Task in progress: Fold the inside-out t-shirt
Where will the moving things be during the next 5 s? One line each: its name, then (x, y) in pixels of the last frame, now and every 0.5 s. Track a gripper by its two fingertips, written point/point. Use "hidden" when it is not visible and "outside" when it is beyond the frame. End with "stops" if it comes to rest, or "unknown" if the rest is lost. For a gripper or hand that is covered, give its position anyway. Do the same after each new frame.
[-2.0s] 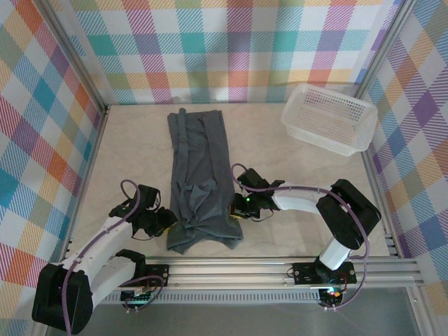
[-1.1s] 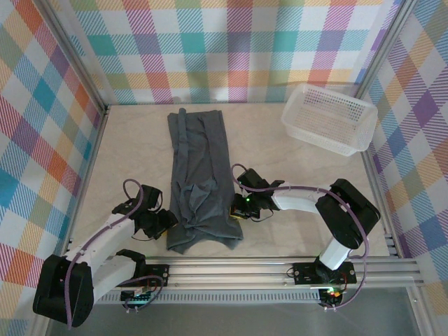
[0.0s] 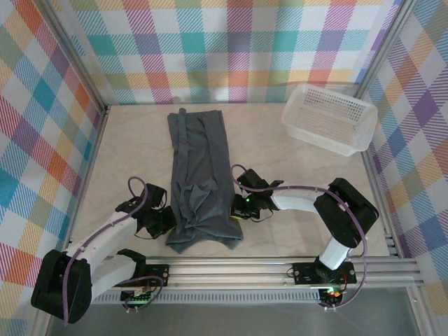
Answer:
dark grey t-shirt: (202, 181) (203, 191) (199, 169) (203, 151) (202, 147) (202, 142) (204, 153) (209, 176) (212, 182) stops
robot's left gripper: (173, 226)/(174, 226) (169, 241)/(169, 241) (165, 195)/(165, 195) (166, 141)/(166, 141) (164, 136)/(164, 136) (155, 139)/(161, 133) (183, 169)/(184, 168) (186, 209)/(187, 208) (171, 206)/(183, 198) (174, 193)/(184, 186) (173, 194)/(185, 186)
robot's right gripper: (232, 215)/(232, 215) (239, 225)/(239, 225) (228, 178)/(228, 178) (227, 138)/(227, 138) (224, 126)/(224, 126) (230, 127)/(240, 132) (232, 153)/(233, 153) (241, 197)/(247, 198) (248, 194)/(256, 197) (238, 186)/(243, 188) (238, 184)/(238, 184)

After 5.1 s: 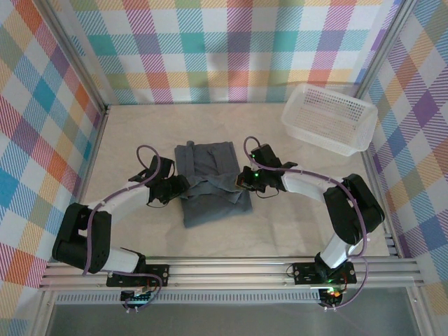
dark grey t-shirt: (212, 183) (212, 180) (212, 177) (212, 175) (212, 175) (211, 174) (207, 171) (204, 169) (204, 169) (206, 168) (208, 167)
robot's left gripper: (173, 194)/(185, 186) (180, 187)/(180, 187) (177, 154)/(177, 154) (169, 153)/(176, 145) (180, 161)/(180, 161) (190, 158)/(190, 158) (177, 148)/(182, 143) (159, 148)/(171, 141) (168, 145)/(178, 140) (178, 142)/(179, 141) (185, 143)/(186, 142)
robot's right gripper: (238, 184)/(238, 184) (239, 185)/(239, 185) (231, 146)/(231, 146) (231, 140)/(240, 145) (244, 156)/(244, 156) (236, 150)/(236, 150) (228, 135)/(233, 137) (232, 140)/(242, 142) (228, 137)/(238, 138) (224, 133)/(237, 136) (219, 139)/(224, 141)

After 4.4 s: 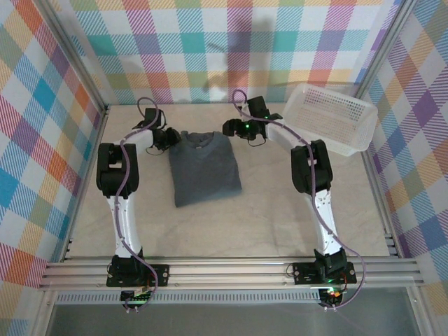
dark grey t-shirt: (205, 168) (207, 167) (210, 166) (210, 166) (209, 165) (209, 166) (209, 168) (205, 168) (156, 154) (138, 140) (139, 120)
robot's left gripper: (175, 143)/(179, 140) (185, 142)/(185, 142) (182, 143)/(182, 142) (161, 116)/(161, 115) (176, 178)/(176, 177) (176, 157)/(176, 157) (165, 145)/(179, 137) (161, 172)/(179, 164) (133, 180)/(152, 164) (136, 160)/(144, 147) (138, 124)/(144, 112)
robot's right gripper: (224, 132)/(237, 135) (220, 137)/(227, 140) (220, 137)/(220, 137) (224, 101)/(224, 101) (233, 169)/(233, 169) (230, 148)/(230, 148) (235, 144)/(246, 146) (223, 177)/(228, 178) (171, 157)/(182, 158) (221, 143)/(234, 146) (248, 128)/(262, 132)

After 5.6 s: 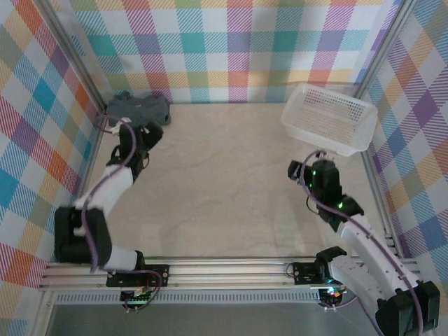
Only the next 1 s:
robot's left gripper: (139, 143)/(154, 128) (127, 185)/(152, 178) (139, 169)/(162, 166)
robot's right gripper: (296, 163)/(318, 169) (298, 173)/(322, 174) (299, 163)/(323, 164)

